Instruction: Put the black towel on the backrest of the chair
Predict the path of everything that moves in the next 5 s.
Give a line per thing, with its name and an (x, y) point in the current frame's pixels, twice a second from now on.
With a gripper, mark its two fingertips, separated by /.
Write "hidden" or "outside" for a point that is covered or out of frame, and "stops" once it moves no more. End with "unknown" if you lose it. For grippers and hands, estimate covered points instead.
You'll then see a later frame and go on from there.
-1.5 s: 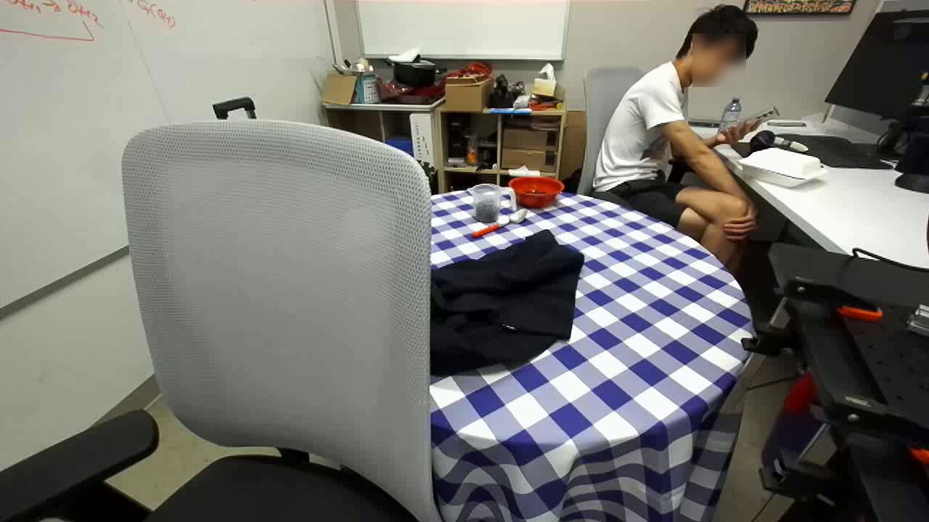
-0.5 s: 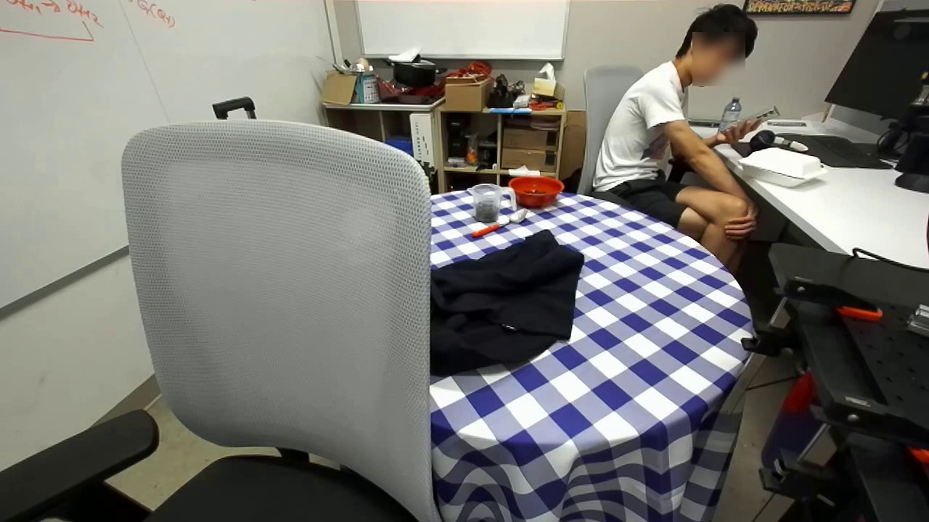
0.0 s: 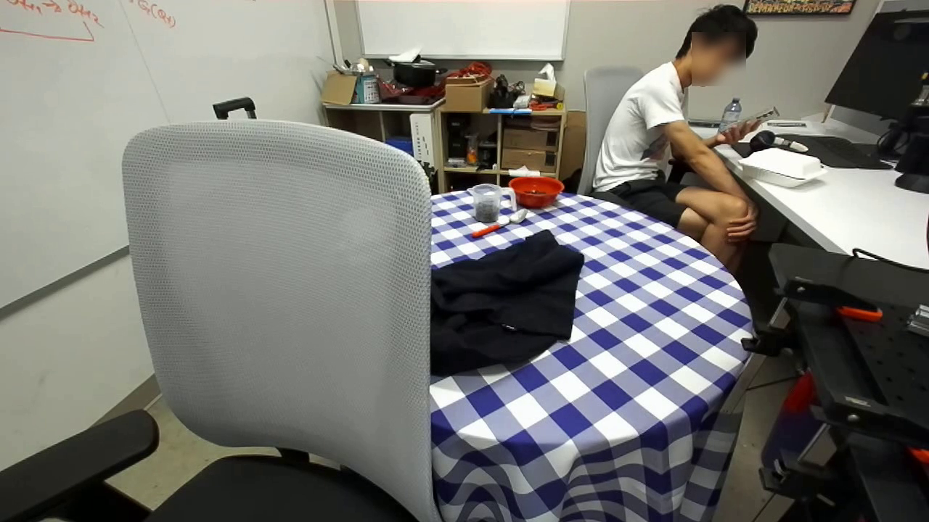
gripper: outside (628, 43)/(532, 31) (594, 101)/(499, 95) (604, 141)/(513, 143) (625, 156)/(549, 168) (646, 149)/(606, 171) (602, 173)/(590, 215) (572, 185)/(563, 231) (593, 226)/(571, 266) (576, 262)/(554, 303) (539, 264)/(513, 301)

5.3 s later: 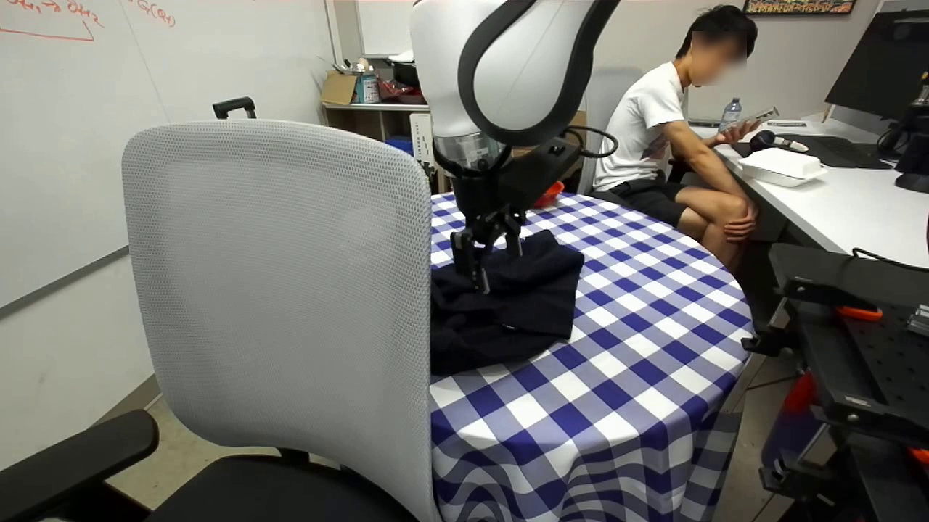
black towel: (488, 302) (488, 302) (488, 302) (488, 302) (488, 302) (488, 302) (488, 303) (488, 303) (486, 298) (477, 287) (457, 268)
gripper: (515, 258)/(486, 292) (487, 265)/(458, 296) (483, 276)/(456, 308) (484, 280)/(457, 311) (496, 304)/(468, 335) (482, 324)/(451, 352) (472, 339)/(440, 366) (457, 352)/(442, 365) (442, 341)/(440, 343) (426, 275)/(423, 276) (413, 207)/(410, 208)

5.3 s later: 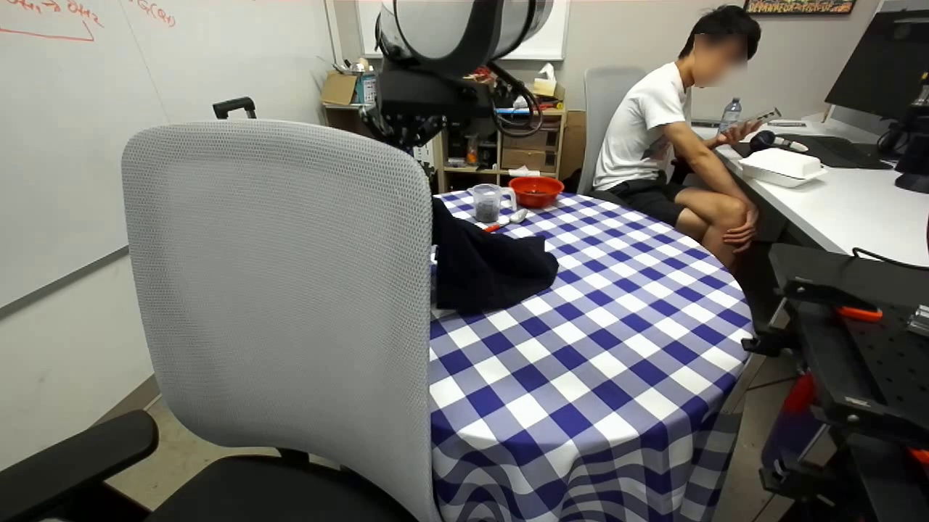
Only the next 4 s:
black towel: (443, 254) (359, 124) (333, 96) (268, 86) (215, 145) (166, 221) (244, 221) (255, 221) (255, 222)
gripper: (396, 163)/(393, 163) (338, 18)/(334, 16) outside outside outside outside (23, 204)/outside (175, 70)/(72, 105) (319, 54)/(254, 80)

